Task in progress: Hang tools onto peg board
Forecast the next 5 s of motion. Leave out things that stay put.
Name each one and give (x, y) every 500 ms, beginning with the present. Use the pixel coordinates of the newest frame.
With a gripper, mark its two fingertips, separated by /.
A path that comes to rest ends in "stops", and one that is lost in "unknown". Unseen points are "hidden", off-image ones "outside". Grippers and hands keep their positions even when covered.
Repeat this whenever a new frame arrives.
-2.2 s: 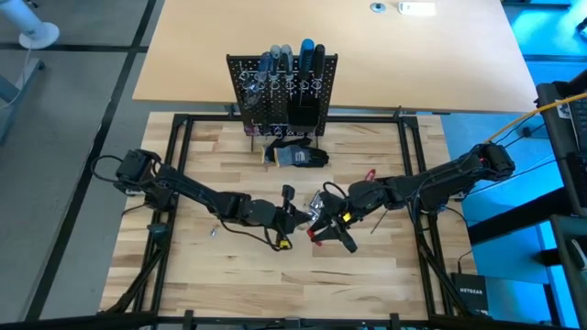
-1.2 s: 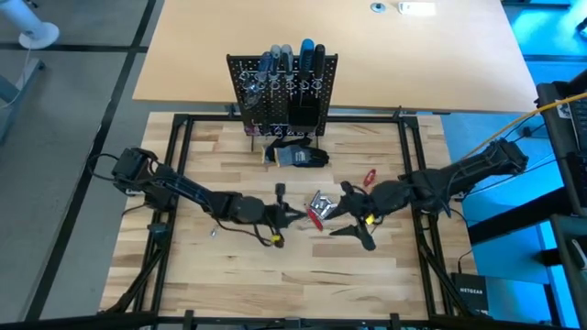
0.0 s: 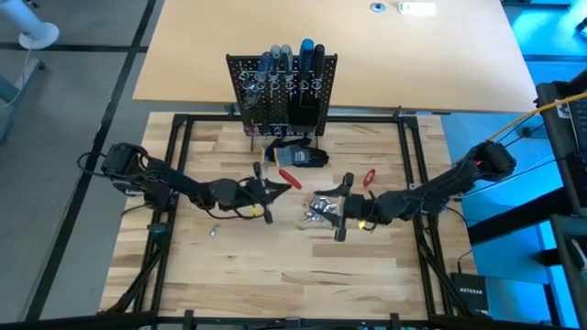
red utility knife: (290, 179) (287, 180) (290, 177) (293, 179) (293, 176) (292, 174) (285, 160) (276, 143) (271, 134) (269, 139) (271, 162)
robot's left gripper: (292, 187)/(292, 187) (289, 188)/(289, 188) (290, 184)/(290, 184) (291, 188)/(291, 188) (292, 190)/(292, 190) (276, 184)/(277, 190) (249, 195)/(251, 201) stops
robot's right gripper: (311, 209)/(314, 194) (299, 200)/(302, 186) (299, 197)/(303, 184) (291, 192)/(295, 179) (291, 187)/(292, 183) (294, 177)/(296, 173) (277, 158)/(280, 155) (272, 143)/(274, 140) (272, 133)/(274, 130) (270, 138)/(273, 135) (266, 162)/(269, 159)

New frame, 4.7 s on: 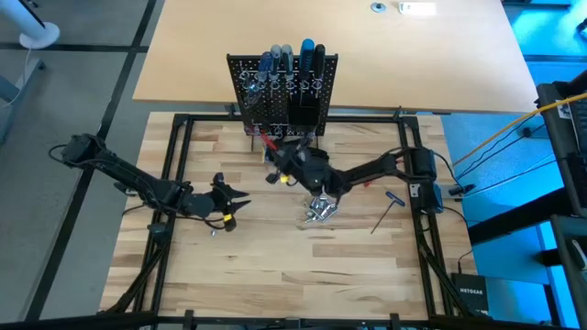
red utility knife: (269, 142) (273, 175) (274, 194) (273, 198) (271, 186) (270, 149) (271, 136) (272, 127) (271, 125) (274, 128) (277, 130)
robot's left gripper: (249, 195)/(250, 201) (255, 191)/(257, 203) (270, 186)/(272, 200) (272, 192)/(273, 202) (273, 191)/(273, 194) (267, 149)/(269, 151) (271, 130)/(273, 132) (272, 126)/(274, 127) (270, 126)/(273, 127) (274, 130)/(276, 131) (272, 129)/(278, 132)
robot's right gripper: (268, 145)/(271, 142) (269, 176)/(271, 172) (274, 200)/(275, 196) (274, 202)/(274, 197) (277, 198)/(278, 191) (325, 189)/(329, 177) (335, 185)/(340, 175) stops

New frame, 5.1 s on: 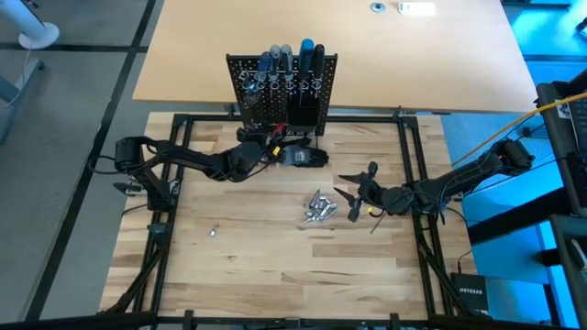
robot's left gripper: (272, 129)/(279, 132) (275, 143)/(283, 151) (280, 158)/(285, 168) (285, 176)/(288, 187) (284, 203)/(285, 213) stops
robot's right gripper: (334, 188)/(339, 177) (334, 190)/(338, 179) (331, 202)/(334, 191) (330, 203)/(332, 192) (326, 205)/(328, 194) (329, 217)/(331, 205) (348, 199)/(352, 186) (370, 186)/(376, 176) (372, 186)/(377, 179) (370, 183)/(374, 177) (370, 180)/(371, 179)

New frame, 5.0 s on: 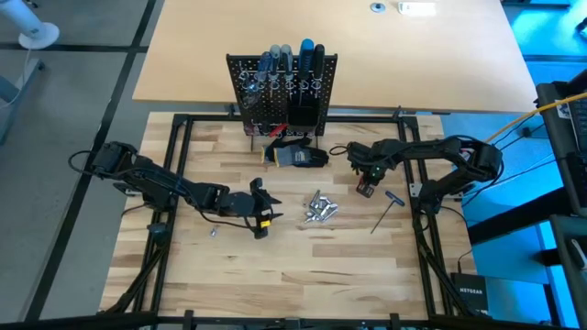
red oval cutter: (369, 178) (358, 171) (331, 171) (313, 175) (306, 173) (305, 171) (305, 171) (305, 171) (305, 173) (292, 163) (277, 149)
robot's left gripper: (282, 203)/(283, 213) (282, 203)/(283, 213) (283, 202)/(285, 211) (288, 186)/(291, 194) (291, 174)/(296, 181) (304, 172)/(310, 179) (301, 169)/(308, 176) (300, 168)/(307, 175) (303, 171)/(305, 173) (290, 162)/(292, 164) (276, 150)/(278, 152)
robot's right gripper: (370, 180)/(371, 179) (363, 170)/(363, 170) (335, 173)/(335, 172) (314, 178)/(314, 178) (309, 173)/(309, 173) (308, 173)/(308, 173) (308, 173)/(308, 173) (306, 175)/(306, 175) (305, 177)/(306, 176) (317, 178)/(320, 170) (333, 189)/(336, 180)

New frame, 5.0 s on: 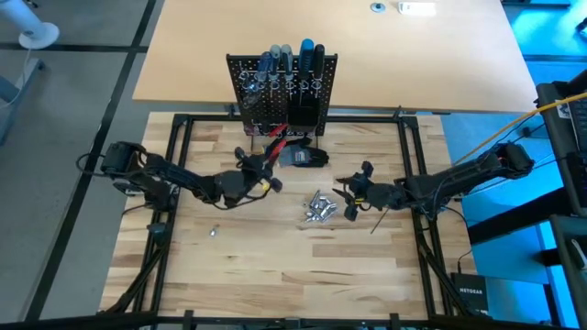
red oval cutter: (277, 149) (277, 134) (279, 121) (281, 125) (281, 127) (283, 130) (285, 131) (287, 132) stops
robot's left gripper: (276, 150)/(278, 152) (275, 132)/(277, 134) (280, 122)/(283, 124) (282, 125)/(285, 127) (282, 126)/(285, 128) (283, 128)/(285, 130) (285, 130)/(288, 132) (283, 130)/(289, 136) (284, 138)/(291, 147) (275, 163)/(281, 174) (264, 195)/(268, 205)
robot's right gripper: (333, 189)/(336, 180) (332, 187)/(336, 178) (332, 186)/(335, 178) (332, 187)/(335, 178) (332, 187)/(335, 178) (332, 187)/(335, 178) (332, 187)/(335, 178) (332, 187)/(335, 178) (332, 187)/(335, 179) (331, 189)/(334, 181) (344, 195)/(348, 188)

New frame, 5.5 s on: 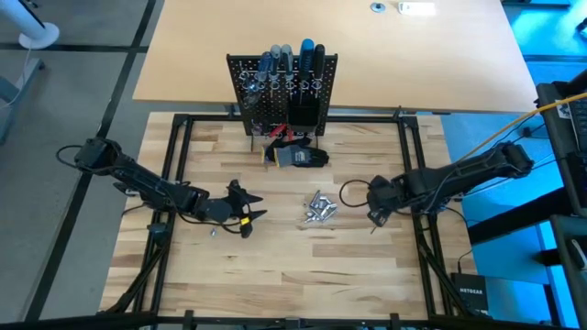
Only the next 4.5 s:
blue T-handle hex key: (388, 211) (388, 211) (388, 211) (388, 211) (378, 209) (368, 208) (359, 206) (358, 205) stops
robot's right gripper: (377, 208)/(383, 201) (384, 219)/(389, 214) (381, 218)/(387, 213) (381, 215)/(388, 212) (376, 212)/(376, 212) (363, 210)/(363, 210) (355, 198)/(356, 196) (352, 195)/(357, 191) stops

